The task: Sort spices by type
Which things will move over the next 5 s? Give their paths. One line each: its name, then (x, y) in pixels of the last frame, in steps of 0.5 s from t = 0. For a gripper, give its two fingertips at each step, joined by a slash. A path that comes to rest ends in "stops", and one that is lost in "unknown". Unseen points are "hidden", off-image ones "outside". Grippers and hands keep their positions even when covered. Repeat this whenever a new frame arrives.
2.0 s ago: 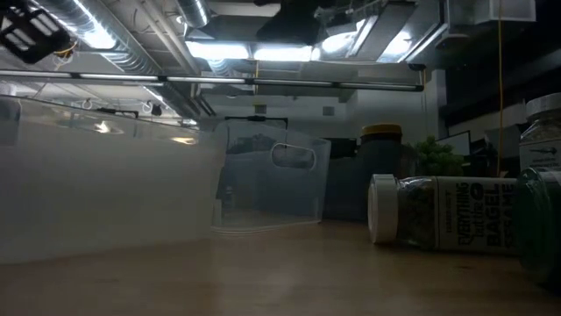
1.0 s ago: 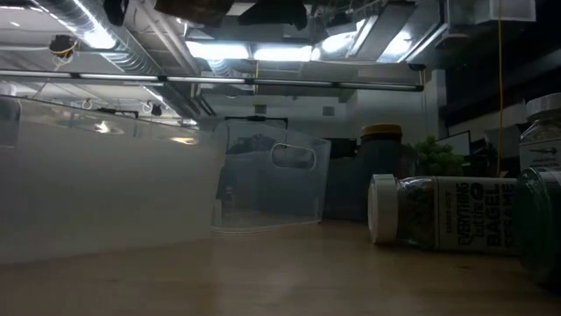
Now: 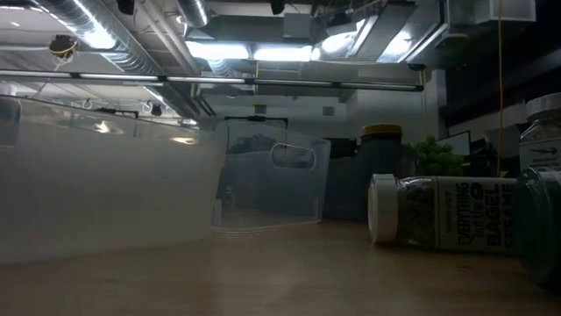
red-orange spice container: hidden (215, 4) (245, 54) (227, 79) (218, 99) (210, 105) (202, 102) (202, 101) (202, 99) (200, 92) (189, 96)
robot's left gripper: outside outside (166, 36)/(162, 25) (166, 37)/(166, 31) (196, 55)/(199, 53) (219, 82)/(218, 77) (216, 90)/(213, 83) (213, 85)/(213, 85) (213, 82)/(213, 82) (206, 84)/(206, 84) (195, 82)/(195, 82)
robot's right gripper: outside (216, 9)/(217, 10) (243, 62)/(244, 63) (225, 85)/(225, 86) (217, 110)/(218, 111) (215, 112)/(215, 112) (210, 107)/(211, 108) (209, 106)/(209, 107) (207, 104)/(210, 109) (222, 97)/(230, 105) (246, 66)/(253, 74)

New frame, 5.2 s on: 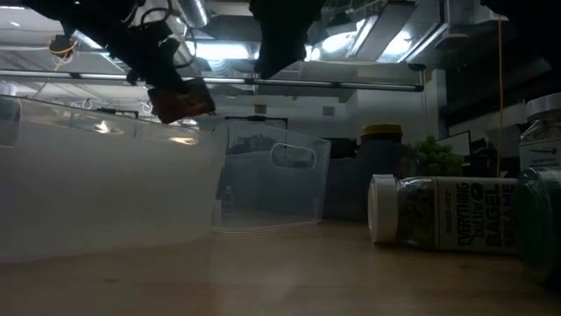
red-orange spice container: (181, 100) (152, 119) hidden hidden hidden hidden hidden hidden hidden hidden hidden
robot's left gripper: (186, 90)/(186, 90) (158, 114)/(158, 114) (160, 119)/(160, 119) (156, 134)/(156, 134) (160, 148)/(160, 148) (160, 155)/(166, 154) (159, 137)/(168, 135) (171, 95)/(177, 91) (179, 42)/(175, 35) (183, 28)/(177, 19) (72, 71)/(61, 51)
robot's right gripper: (256, 72)/(262, 78) (274, 70)/(280, 76) (275, 58)/(281, 65) (268, 52)/(274, 60) (264, 48)/(270, 57) (262, 44)/(268, 53) (263, 44)/(268, 54) (265, 46)/(270, 55) (268, 48)/(273, 57) (269, 49)/(274, 58) (285, 57)/(290, 66)

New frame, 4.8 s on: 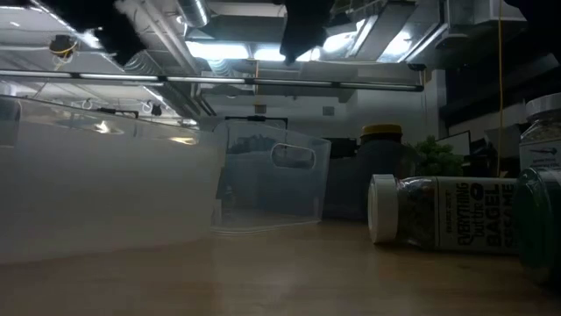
robot's left gripper: (142, 49)/(131, 35) outside outside outside outside outside outside outside outside outside outside
robot's right gripper: (282, 56)/(286, 65) (285, 57)/(290, 66) (285, 57)/(290, 66) (286, 57)/(290, 66) (288, 53)/(292, 63) (317, 7)/(320, 18) (321, 4)/(324, 16) (321, 4)/(324, 16) (321, 4)/(324, 16) (322, 5)/(324, 16) outside/(331, 7)

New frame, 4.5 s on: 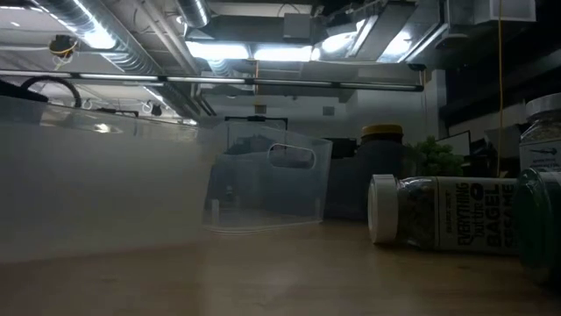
tan spice packet: hidden hidden hidden hidden (134, 51) (182, 2) hidden hidden hidden (188, 5) (233, 53)
robot's left gripper: outside outside (14, 198)/(14, 198) (61, 147)/(61, 147) (132, 52)/(132, 52) outside outside outside outside outside (160, 41)/(154, 9)
robot's right gripper: (322, 5)/(324, 16) outside/(331, 7) (340, 17)/(338, 30) (309, 73)/(307, 81) (251, 38)/(251, 53) outside/(212, 15) outside outside outside outside (237, 68)/(237, 68)

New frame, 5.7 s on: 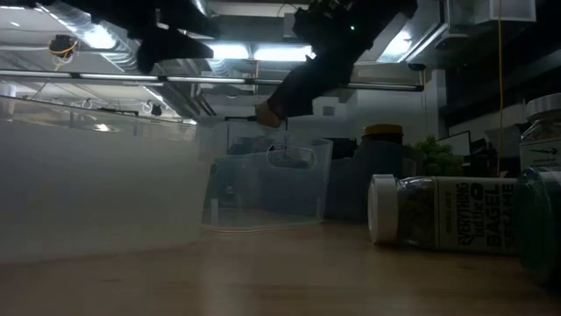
tan spice packet: (282, 107) (293, 109) (301, 111) (305, 113) (306, 113) (302, 111) (298, 109) (296, 104) (261, 83) (174, 91) hidden
robot's left gripper: (213, 51)/(218, 35) (260, 50)/(268, 37) (298, 63)/(309, 56) (291, 89)/(303, 83) (299, 81)/(310, 71) (300, 98)/(311, 88) (308, 99)/(309, 98) (306, 95)/(306, 95) (269, 75)/(270, 75) (180, 83)/(180, 83) (124, 111)/(124, 111)
robot's right gripper: (293, 106)/(293, 106) (305, 110)/(305, 110) (313, 116)/(313, 116) (321, 120)/(321, 120) (325, 121)/(325, 122) (324, 119)/(324, 119) (324, 118)/(324, 118) (322, 114)/(323, 115) (327, 91)/(330, 101) (342, 58)/(345, 66) (341, 56)/(345, 65)

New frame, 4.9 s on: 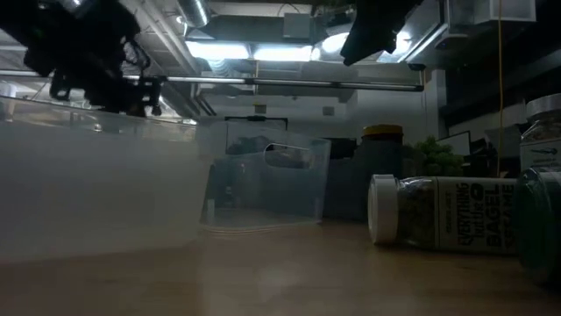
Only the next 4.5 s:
robot's left gripper: (130, 103)/(130, 103) (120, 122)/(120, 122) (116, 125)/(116, 125) (108, 131)/(109, 131) (99, 132)/(101, 132) (102, 142)/(103, 142) (100, 146)/(104, 145) (106, 130)/(121, 126) (158, 93)/(167, 86) (172, 88)/(178, 79)
robot's right gripper: (342, 57)/(345, 65) (341, 56)/(344, 64) (341, 56)/(344, 64) (340, 55)/(343, 64) (340, 55)/(343, 64) (340, 55)/(343, 64) (341, 56)/(344, 64) (343, 57)/(346, 65) (373, 57)/(372, 70) (434, 18)/(425, 42)

